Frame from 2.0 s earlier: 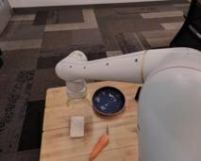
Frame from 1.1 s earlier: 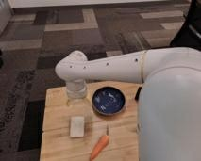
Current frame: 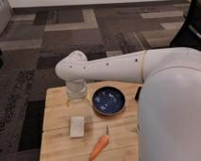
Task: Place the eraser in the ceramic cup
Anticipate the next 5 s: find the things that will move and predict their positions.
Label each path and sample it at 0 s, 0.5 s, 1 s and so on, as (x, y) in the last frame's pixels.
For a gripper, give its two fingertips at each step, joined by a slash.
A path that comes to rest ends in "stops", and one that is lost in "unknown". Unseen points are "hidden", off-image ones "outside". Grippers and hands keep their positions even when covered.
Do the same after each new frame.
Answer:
robot's right gripper: (71, 105)/(90, 103) (71, 105)/(90, 103) (71, 105)/(90, 103) (71, 105)/(90, 103) (71, 105)/(90, 103) (75, 102)/(95, 101) (92, 95)/(111, 93) (108, 92)/(128, 91) (109, 92)/(129, 91) (119, 89)/(139, 88) (133, 81)/(152, 81)

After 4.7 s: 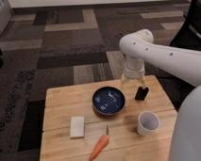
black eraser: (142, 93) (142, 93) (142, 93) (142, 93) (142, 93) (142, 93) (142, 93) (140, 91) (135, 89) (132, 88) (133, 92)
robot's right gripper: (126, 85)/(145, 84) (132, 81)/(152, 81) (132, 81)/(152, 81) (132, 83)/(151, 83) (133, 87)/(152, 88) (134, 90)/(152, 91) (139, 91)/(147, 91) (139, 87)/(140, 87) (133, 85)/(134, 85) stops

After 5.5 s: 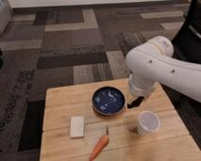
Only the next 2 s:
black eraser: (136, 102) (156, 111) (155, 114) (154, 118) (153, 120)
robot's right gripper: (139, 100)/(141, 100) (161, 108)/(162, 108) (157, 114)/(159, 114) (156, 116)/(158, 116) (146, 116)/(168, 117)

